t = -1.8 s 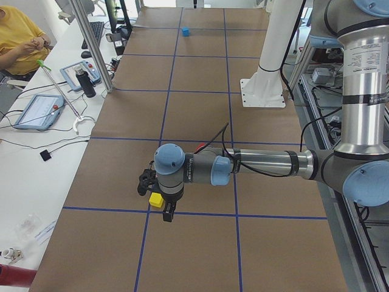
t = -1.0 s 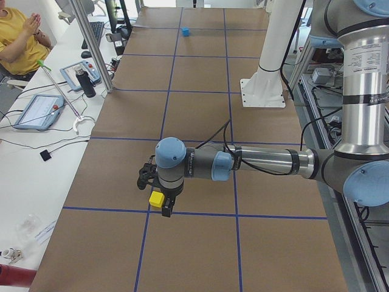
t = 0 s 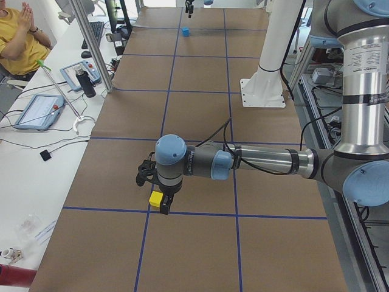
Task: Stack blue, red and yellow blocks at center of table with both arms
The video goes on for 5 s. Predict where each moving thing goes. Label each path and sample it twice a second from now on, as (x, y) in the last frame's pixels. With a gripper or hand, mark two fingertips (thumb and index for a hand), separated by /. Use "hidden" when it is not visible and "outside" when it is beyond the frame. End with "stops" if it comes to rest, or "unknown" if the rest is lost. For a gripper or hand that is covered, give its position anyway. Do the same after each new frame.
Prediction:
blue block: (185, 32) (185, 32) (185, 32) (182, 31) (179, 33) (170, 51) (174, 66) (178, 80) (180, 89) stops
human hand on the left: (22, 10)/(26, 4) (22, 11)/(27, 7) (22, 12)/(29, 9) (24, 12)/(31, 11) (25, 11)/(32, 12) (23, 10)/(28, 4) (21, 8)/(27, 3) stops
human hand on the right: (26, 10)/(27, 4) (23, 10)/(19, 5) (22, 10)/(15, 6) (23, 10)/(17, 7) (25, 10)/(20, 7) (23, 8)/(20, 0) stops
robot's right gripper: (189, 19)/(186, 15) (188, 30)/(185, 25) (186, 34)/(183, 29) (186, 36)/(185, 33) (180, 37)/(178, 34) (171, 55)/(170, 52) (171, 77)/(172, 73) (178, 90)/(179, 86) (181, 94)/(182, 89) (181, 93)/(182, 85) (170, 79)/(171, 72)

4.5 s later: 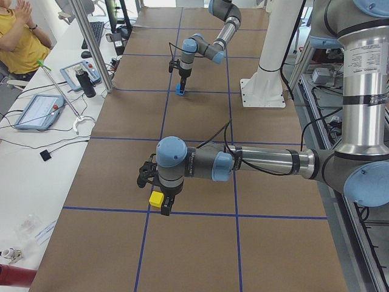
robot's left gripper: (168, 211)/(175, 190) (164, 208)/(172, 187) (145, 187)/(157, 168) (143, 160)/(155, 143) (167, 144)/(177, 130) (183, 137)/(193, 125) (195, 137)/(204, 126) (196, 146)/(206, 135) (194, 150)/(204, 139) (194, 155)/(203, 145) (195, 154)/(201, 147)
robot's right gripper: (181, 94)/(182, 85) (171, 81)/(172, 73) (160, 51)/(161, 44) (164, 24)/(162, 18) (176, 7)/(173, 2) (189, 5)/outside (192, 5)/outside stops

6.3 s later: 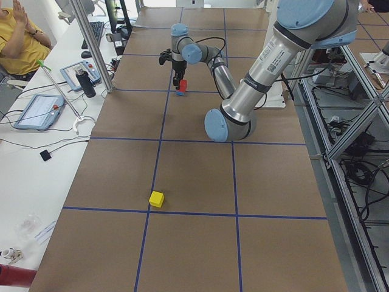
human hand on the left: (12, 9)/(15, 0) (16, 9)/(19, 1) (20, 10)/(24, 1) (20, 10)/(25, 2) (16, 9)/(20, 1) (12, 8)/(15, 0) (19, 11)/(22, 5) (19, 11)/(22, 4) (13, 8)/(17, 0) (18, 10)/(21, 2) (17, 10)/(20, 2)
human hand on the right: (16, 9)/(17, 1) (20, 9)/(22, 1) (24, 10)/(26, 2) (24, 10)/(26, 2) (20, 10)/(22, 1) (16, 9)/(18, 1) (23, 11)/(25, 2) (24, 12)/(25, 5) (18, 9)/(20, 0) stops
robot's left gripper: (177, 90)/(180, 84) (175, 80)/(177, 75) (177, 84)/(180, 79) (178, 85)/(181, 80) (176, 85)/(178, 80) (176, 86)/(178, 81) (176, 86)/(178, 81) (176, 86)/(179, 82) (177, 87)/(180, 82) (177, 87)/(180, 82) (174, 84)/(179, 75)

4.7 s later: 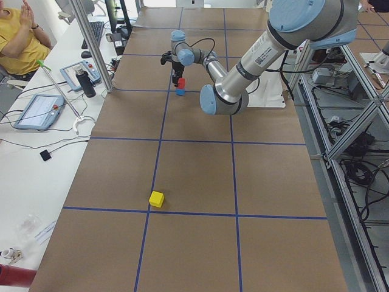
yellow block: (157, 199) (157, 199) (157, 199) (157, 199) (157, 199) (157, 199) (157, 199) (156, 197) (156, 195) (154, 169) (151, 129)
human hand on the left: (21, 11)/(24, 4) (13, 9)/(17, 0) (14, 9)/(18, 1) (15, 9)/(20, 2) (16, 10)/(21, 2) (14, 9)/(19, 1) (13, 9)/(16, 1) (12, 9)/(15, 1) (11, 9)/(14, 1) (12, 10)/(16, 2) (16, 11)/(20, 3)
human hand on the right: (24, 10)/(24, 1) (17, 9)/(19, 0) (18, 9)/(21, 1) (20, 10)/(23, 1) (21, 10)/(24, 2) (19, 10)/(23, 1) (18, 10)/(21, 1) (17, 10)/(19, 1) (16, 10)/(18, 1) (18, 10)/(18, 1) (20, 10)/(21, 1)
robot's left gripper: (176, 87)/(180, 80) (168, 81)/(174, 72) (152, 107)/(162, 98) (143, 159)/(158, 147) (145, 203)/(156, 186) (150, 205)/(158, 187) (153, 204)/(160, 187) (152, 207)/(160, 191) (154, 205)/(160, 194) (144, 181)/(149, 173) (142, 137)/(146, 129)

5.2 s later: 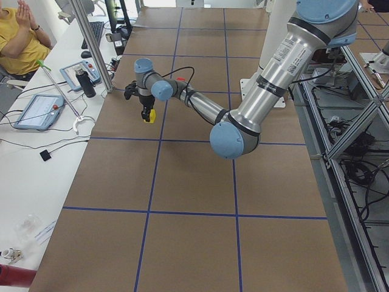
yellow block: (150, 116) (165, 96) (179, 76) stops
human hand on the left: (17, 11)/(21, 4) (18, 11)/(21, 4) (18, 10)/(21, 4) (13, 9)/(15, 1) (12, 10)/(14, 1) (18, 13)/(21, 5) (18, 13)/(21, 6) (15, 12)/(19, 4) (12, 11)/(16, 3) (9, 9)/(10, 1) (17, 12)/(20, 4)
human hand on the right: (21, 10)/(21, 1) (22, 9)/(22, 0) (22, 9)/(22, 0) (17, 9)/(17, 0) (16, 9)/(16, 0) (21, 9)/(20, 0) (22, 10)/(21, 1) (20, 11)/(20, 2) (17, 11)/(18, 4) (14, 11)/(13, 3) (22, 10)/(22, 1)
robot's left gripper: (148, 123)/(151, 116) (166, 88)/(167, 83) (179, 81)/(180, 76) (180, 80)/(181, 76) (179, 81)/(181, 77) (178, 82)/(180, 77) (178, 82)/(180, 77) (175, 79)/(179, 70) (172, 71)/(176, 62) (162, 92)/(170, 83) (153, 146)/(164, 132)

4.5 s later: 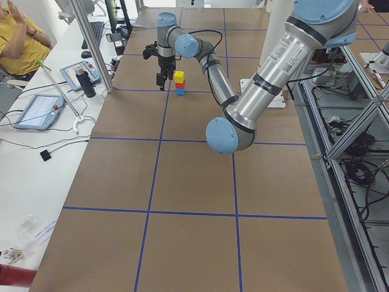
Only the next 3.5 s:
human hand on the left: (9, 9)/(9, 1) (17, 12)/(19, 4) (19, 12)/(22, 5) (11, 10)/(13, 1) (8, 9)/(10, 0) (9, 9)/(11, 0) (10, 9)/(13, 0) (19, 11)/(23, 5)
human hand on the right: (13, 11)/(12, 3) (21, 10)/(22, 1) (24, 10)/(25, 0) (16, 10)/(15, 1) (13, 10)/(13, 2) (14, 10)/(14, 1) (15, 10)/(15, 1) (23, 9)/(23, 0)
robot's left gripper: (163, 90)/(171, 80) (153, 141)/(164, 128) (167, 192)/(175, 173) (179, 214)/(185, 192) (182, 215)/(188, 193) stops

